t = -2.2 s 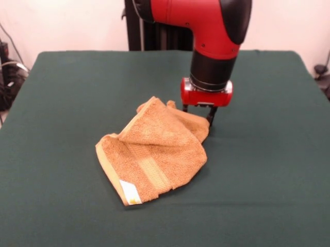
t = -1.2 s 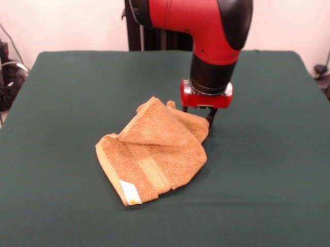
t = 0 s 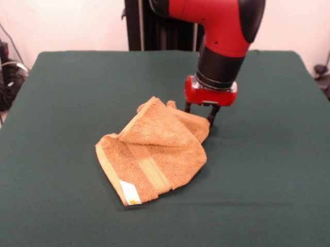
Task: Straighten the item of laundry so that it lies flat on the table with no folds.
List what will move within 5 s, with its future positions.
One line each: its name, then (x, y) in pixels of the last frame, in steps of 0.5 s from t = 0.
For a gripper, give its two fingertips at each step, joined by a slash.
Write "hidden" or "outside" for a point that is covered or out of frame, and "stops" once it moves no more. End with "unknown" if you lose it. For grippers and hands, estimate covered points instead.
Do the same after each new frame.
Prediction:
orange towel: (154, 150) (154, 150) (154, 150) (154, 150) (150, 154) (148, 155) stops
gripper: (185, 122)/(209, 127) (186, 122)/(209, 127) (186, 122)/(209, 127) (185, 120)/(209, 126) (186, 133)/(210, 140) (185, 135)/(210, 142) stops

